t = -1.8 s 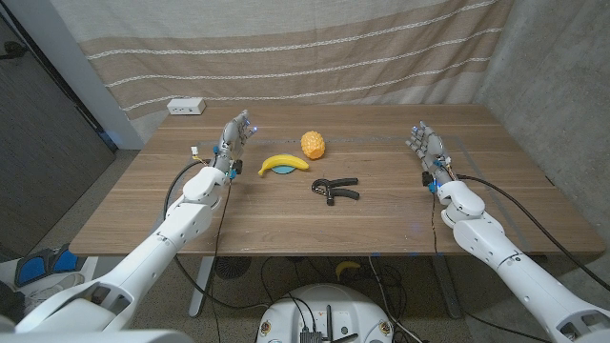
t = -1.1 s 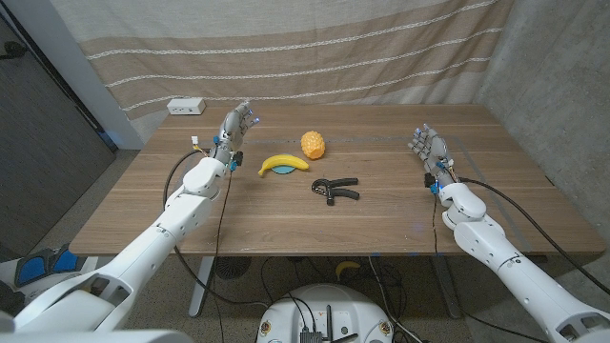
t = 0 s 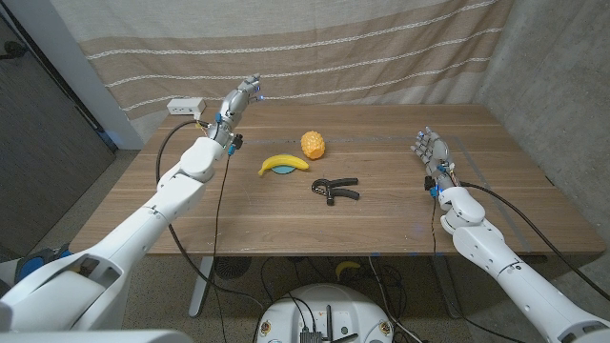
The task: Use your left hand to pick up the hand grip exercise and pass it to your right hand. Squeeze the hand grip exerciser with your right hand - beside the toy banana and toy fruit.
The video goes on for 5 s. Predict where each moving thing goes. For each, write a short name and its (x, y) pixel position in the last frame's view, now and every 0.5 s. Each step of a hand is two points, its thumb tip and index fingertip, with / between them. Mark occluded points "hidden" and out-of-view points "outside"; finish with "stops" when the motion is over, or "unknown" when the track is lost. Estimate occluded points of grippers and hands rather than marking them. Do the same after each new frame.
left robot hand: (258, 75)/(260, 88) (267, 70)/(269, 82) (277, 69)/(278, 76) (289, 80)/(290, 68) (299, 87)/(298, 72) (307, 96)/(309, 79) (311, 104)/(316, 89) (313, 112)/(318, 98) (314, 120)/(318, 107) (312, 130)/(317, 118) (309, 137)/(316, 125)
right robot hand: (428, 128)/(420, 133) (430, 129)/(422, 134) (431, 130)/(424, 135) (434, 132)/(426, 136) (437, 133)/(428, 137) (438, 135)/(429, 138) (439, 137)/(430, 140) (440, 139)/(431, 142) stops

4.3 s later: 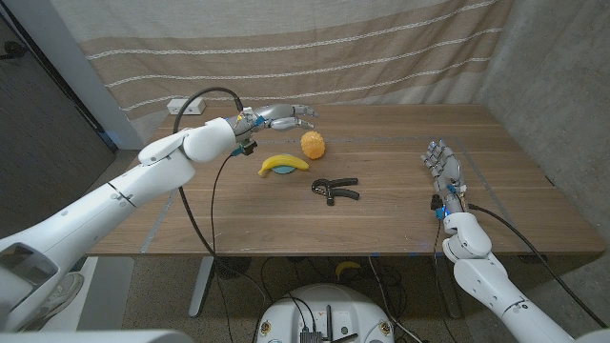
left robot hand: (314, 127)/(317, 115) (311, 134)/(316, 122) (308, 141)/(315, 128) (305, 148)/(314, 136) (305, 153)/(313, 142) (306, 158)/(314, 147) (307, 162)/(315, 151) (308, 166)/(316, 154) (309, 169)/(317, 157) (309, 172)/(318, 160) (311, 174)/(319, 163)

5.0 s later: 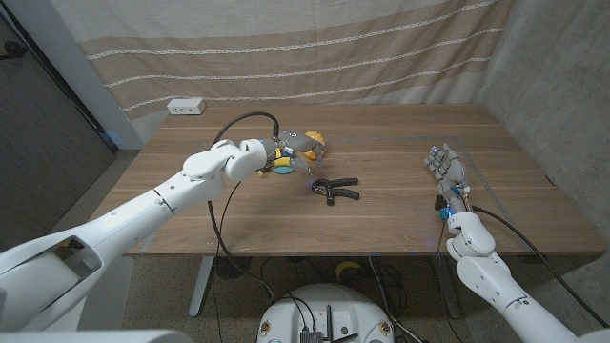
left robot hand: (311, 174)/(319, 163) (312, 177)/(321, 165) (314, 179)/(324, 168) (316, 181)/(326, 171) (318, 183)/(327, 175) (319, 184)/(329, 177) (320, 186)/(330, 179) (320, 187)/(329, 181) (319, 186)/(328, 180) (319, 183)/(328, 179) (322, 177)/(330, 173)

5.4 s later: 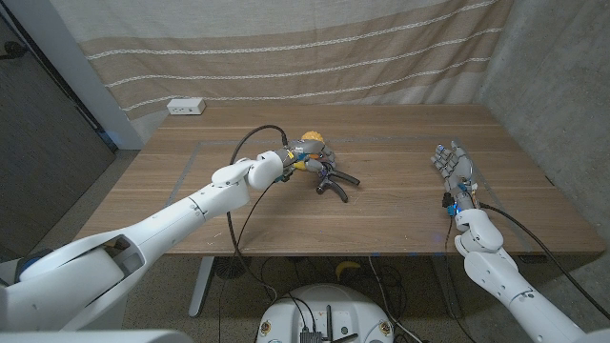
black hand grip exerciser: (335, 181) (328, 174) (321, 167) stops
orange bumpy toy fruit: (313, 145) (312, 142) (311, 139) (307, 137) (310, 139) (308, 140) (305, 140) (303, 140) hidden (276, 137) (259, 142)
left robot hand: (325, 171)/(334, 165) (330, 157)/(336, 152) (335, 144)/(339, 140) (337, 134)/(342, 130) (330, 142)/(332, 137) (324, 148)/(324, 139) (324, 150)/(322, 141) (324, 153)/(320, 144) (325, 155)/(319, 146) stops

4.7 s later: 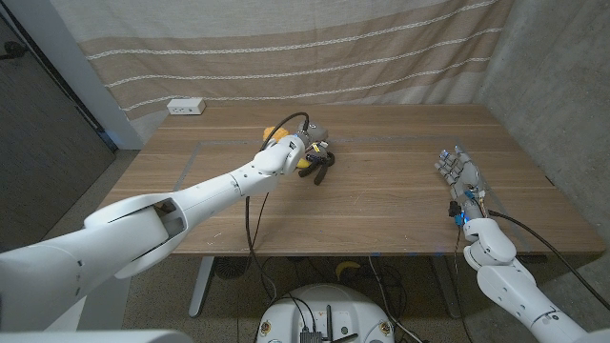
black hand grip exerciser: (319, 166) (319, 166) (319, 166) (319, 166) (319, 166) (320, 166) (323, 162) (330, 151) (336, 142) (342, 132) (348, 123)
orange bumpy toy fruit: (276, 137) (248, 146) (246, 142) stops
left robot hand: (327, 157)/(321, 149) (327, 158)/(323, 150) (325, 157)/(327, 151) (325, 157)/(328, 151) (325, 157)/(328, 151) (326, 158)/(327, 151) (329, 153)/(329, 146) (336, 141)/(334, 133) (341, 130)/(340, 122) (348, 121)/(346, 111) (354, 112)/(352, 101)

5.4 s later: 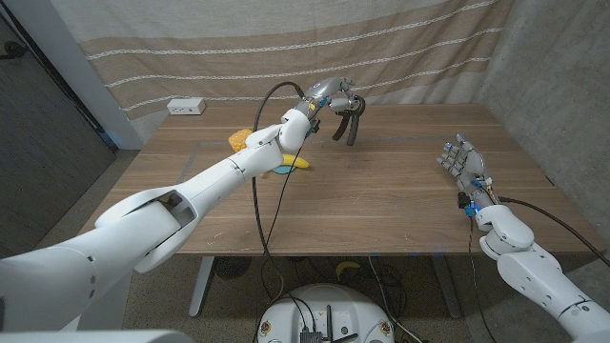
black hand grip exerciser: (351, 116) (354, 112) (358, 107) (362, 103) (364, 100) (367, 99) (371, 98) (374, 98) stops
left robot hand: (357, 105)/(356, 94) (361, 100)/(359, 89) (365, 95)/(362, 84) (368, 90)/(365, 80) (371, 87)/(367, 77) (374, 85)/(370, 76) (378, 84)/(374, 75) (381, 84)/(377, 75) (383, 83)/(379, 75) (386, 84)/(382, 75) (388, 85)/(384, 75)
right robot hand: (458, 135)/(448, 146) (448, 129)/(436, 140) (437, 122)/(425, 134) (427, 116)/(413, 128) (415, 112)/(401, 124) (407, 109)/(391, 121) (400, 106)/(383, 117) (394, 103)/(377, 114) (388, 99)/(371, 111) (384, 97)/(366, 109) (383, 96)/(364, 108)

